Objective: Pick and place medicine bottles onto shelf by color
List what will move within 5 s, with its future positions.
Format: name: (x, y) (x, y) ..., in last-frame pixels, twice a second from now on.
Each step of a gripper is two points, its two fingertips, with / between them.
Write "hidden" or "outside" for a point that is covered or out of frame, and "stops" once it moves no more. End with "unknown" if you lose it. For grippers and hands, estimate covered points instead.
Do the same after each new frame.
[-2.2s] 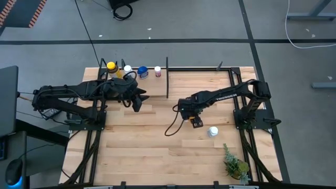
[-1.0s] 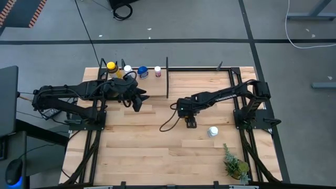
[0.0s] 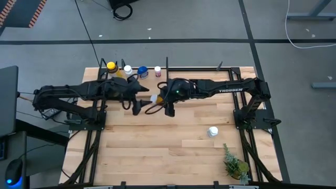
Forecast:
orange pill bottle with white cap: (156, 99) (156, 98) (155, 97) (154, 95) (151, 94) (146, 88) (144, 88) hidden hidden hidden hidden
robot's left gripper: (149, 90)/(152, 101) (152, 90)/(156, 100) (153, 93)/(155, 100) (153, 93)/(155, 100) (150, 90)/(153, 97) (142, 85)/(146, 91) (140, 83)/(144, 89) (139, 83)/(143, 90) (142, 82)/(146, 88) (141, 82)/(145, 88) (140, 80)/(145, 88)
robot's right gripper: (157, 104)/(158, 97) (154, 103)/(155, 95) (154, 103)/(155, 95) (154, 100)/(156, 93) (155, 98)/(158, 88) (158, 95)/(161, 86) (160, 80)/(165, 70) (163, 69)/(169, 60) (164, 70)/(170, 61) (164, 71)/(170, 62) (172, 78)/(179, 71)

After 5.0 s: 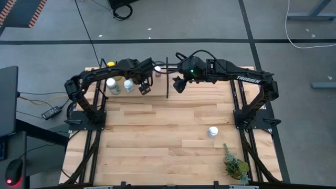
white medicine bottle: (213, 132) (213, 132) (213, 132) (213, 132) (211, 131) (205, 128) (190, 121) (172, 116) (165, 114) stops
robot's left gripper: (140, 80)/(145, 88) (147, 75)/(152, 84) (146, 83)/(150, 93) (143, 90)/(146, 100) (143, 90)/(146, 100) (143, 89)/(147, 99) (141, 85)/(145, 95) (132, 81)/(137, 90) (129, 79)/(134, 88) (128, 80)/(134, 89) (126, 82)/(131, 92)
robot's right gripper: (172, 78)/(179, 71) (192, 103)/(200, 97) (202, 129)/(210, 124) (209, 132)/(218, 127) (209, 136)/(217, 132) (207, 134)/(213, 131) (186, 123)/(190, 120) (167, 120)/(171, 116) (163, 117)/(167, 113) (161, 118)/(167, 111) (169, 110)/(175, 100)

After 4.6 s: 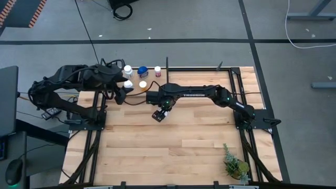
white medicine bottle: (163, 114) (163, 114) (163, 114) (163, 114) (163, 114) (163, 114) (163, 114) (163, 114) (162, 111) hidden (156, 82)
robot's left gripper: (128, 80)/(133, 89) (128, 82)/(132, 93) (149, 96)/(150, 107) (161, 105)/(162, 115) (162, 106)/(163, 117) (162, 106)/(164, 117) (163, 107)/(164, 117) (163, 109)/(164, 115) (161, 105)/(162, 111) (153, 85)/(156, 90) (155, 79)/(158, 83)
robot's right gripper: (161, 117)/(167, 109) (171, 109)/(177, 99) (182, 93)/(188, 82) (200, 69)/(210, 58) (204, 63)/(214, 53) stops

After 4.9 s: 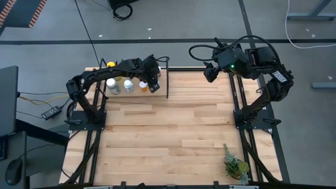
robot's left gripper: (153, 79)/(156, 84) (156, 80)/(159, 84) (157, 80)/(160, 85) (157, 79)/(160, 85) (156, 77)/(160, 84) (165, 72)/(169, 78) (153, 87)/(153, 88) (140, 101)/(140, 101) (131, 104)/(131, 104) (132, 102)/(132, 102) (135, 102)/(135, 103)
robot's right gripper: (204, 63)/(214, 53) (204, 62)/(214, 52) (204, 61)/(215, 52) (204, 61)/(214, 52) (204, 62)/(214, 52) (201, 69)/(209, 60) (200, 84)/(201, 82) (203, 93)/(203, 93) (204, 95)/(204, 95) (204, 98)/(204, 98) (203, 102)/(203, 102)

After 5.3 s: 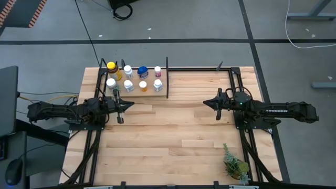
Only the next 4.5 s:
robot's left gripper: (135, 103)/(135, 103) (135, 102)/(135, 103) (135, 105)/(135, 106) (131, 104)/(131, 105) (131, 110)/(131, 111) stops
robot's right gripper: (203, 102)/(203, 102) (207, 93)/(207, 93) (208, 99)/(208, 99) (207, 114)/(207, 114) (209, 111)/(209, 111) (211, 108)/(211, 108) (238, 93)/(238, 93) (282, 74)/(282, 74) outside outside

